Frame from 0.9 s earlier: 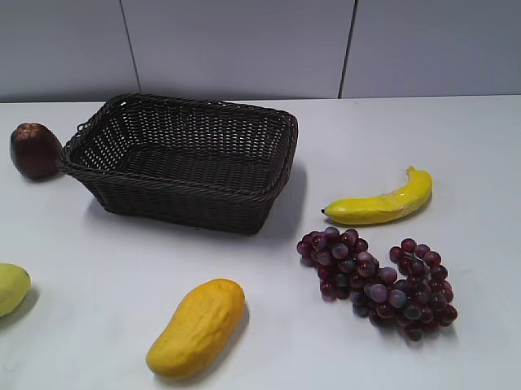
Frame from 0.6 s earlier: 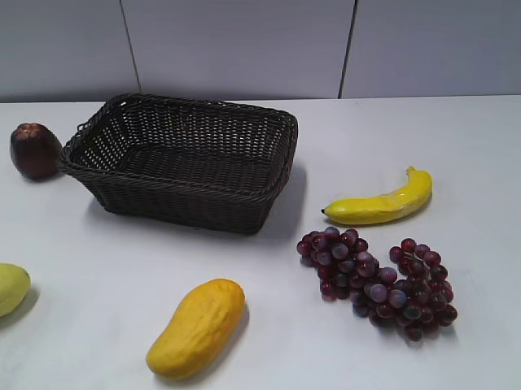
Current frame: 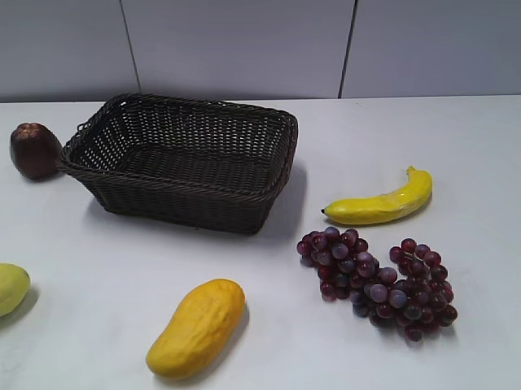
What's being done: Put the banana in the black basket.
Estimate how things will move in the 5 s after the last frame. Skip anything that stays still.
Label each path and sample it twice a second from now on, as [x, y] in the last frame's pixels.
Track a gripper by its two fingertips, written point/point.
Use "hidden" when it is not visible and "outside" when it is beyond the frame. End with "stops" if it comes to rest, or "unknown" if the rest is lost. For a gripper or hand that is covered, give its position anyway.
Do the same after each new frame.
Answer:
yellow banana: [383, 205] [383, 205] [383, 205] [383, 205] [383, 205] [383, 205] [385, 207] [384, 205] [333, 159] [279, 110] [226, 62]
robot's right gripper: outside outside [485, 151]/outside [422, 164]/[472, 171] [394, 166]/[441, 177] [386, 187]/[432, 202] [385, 192]/[426, 208] [390, 184]/[414, 194] [385, 114]/[409, 122] [285, 1]/[310, 8] [207, 40]/[227, 28]

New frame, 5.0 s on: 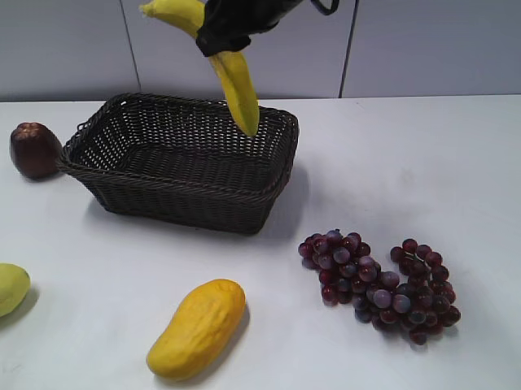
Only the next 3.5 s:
yellow banana: [221, 58] [194, 137] [182, 171] stops
robot's right gripper: [205, 46]/[224, 34] [194, 71]/[226, 45] [232, 34]/[269, 9] [339, 5]/outside [463, 168]/[519, 140] outside outside outside

